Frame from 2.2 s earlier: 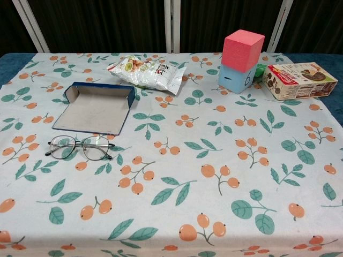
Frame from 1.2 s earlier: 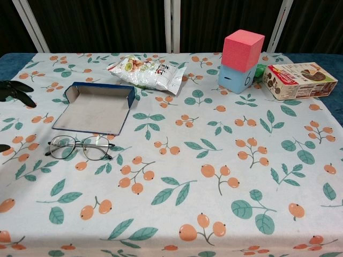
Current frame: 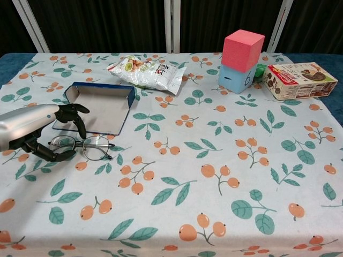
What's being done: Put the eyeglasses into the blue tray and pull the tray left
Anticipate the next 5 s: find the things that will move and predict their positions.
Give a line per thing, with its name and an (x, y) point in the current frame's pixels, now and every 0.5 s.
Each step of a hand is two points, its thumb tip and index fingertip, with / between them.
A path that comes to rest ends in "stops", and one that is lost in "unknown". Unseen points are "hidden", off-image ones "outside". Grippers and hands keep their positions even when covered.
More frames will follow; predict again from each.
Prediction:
thin-framed eyeglasses: (80, 148) (79, 148) (79, 147) (77, 148) (75, 135) (82, 116) (96, 103) (100, 101) (94, 98) (96, 98) (97, 100)
left robot hand: (75, 152)/(84, 138) (77, 149)/(83, 139) (79, 146)/(81, 140) (79, 144)/(77, 141) (77, 132)/(74, 129) (83, 114)/(81, 111) (98, 100)/(96, 97) (103, 98)/(101, 95) (96, 97)/(96, 94) (96, 95)/(97, 90) (95, 99)/(104, 78)

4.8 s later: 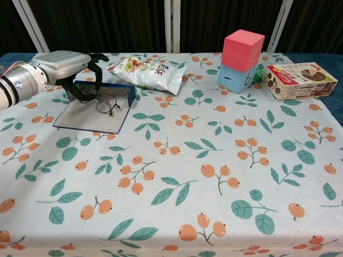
thin-framed eyeglasses: (97, 100) (98, 100) (101, 97) (102, 96) (102, 96) (102, 96) (102, 96) (105, 94) (110, 88) (103, 92) (68, 111)
blue folding glasses case: (96, 107) (96, 107) (96, 107) (96, 107) (96, 107) (96, 107) (96, 106) (98, 103) (104, 94) (98, 96) (60, 112)
left robot hand: (95, 96)/(97, 89) (94, 104)/(115, 60) (103, 103)/(122, 60) (101, 99)/(118, 56) (88, 118)/(115, 72) (63, 140)/(94, 100) (74, 133)/(99, 100) (81, 125)/(97, 107) (86, 108)/(95, 99) (85, 104)/(87, 99) (41, 113)/(45, 106)

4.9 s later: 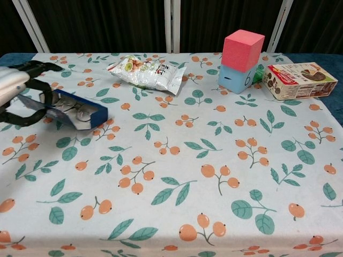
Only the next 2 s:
thin-framed eyeglasses: (73, 109) (44, 121) hidden hidden hidden
blue folding glasses case: (65, 109) (39, 123) (48, 116) (53, 112) (55, 111)
left robot hand: (45, 111)/(48, 104) (25, 122)/(32, 112) (42, 110)/(49, 102) (54, 99)/(71, 72) (32, 97)/(33, 60)

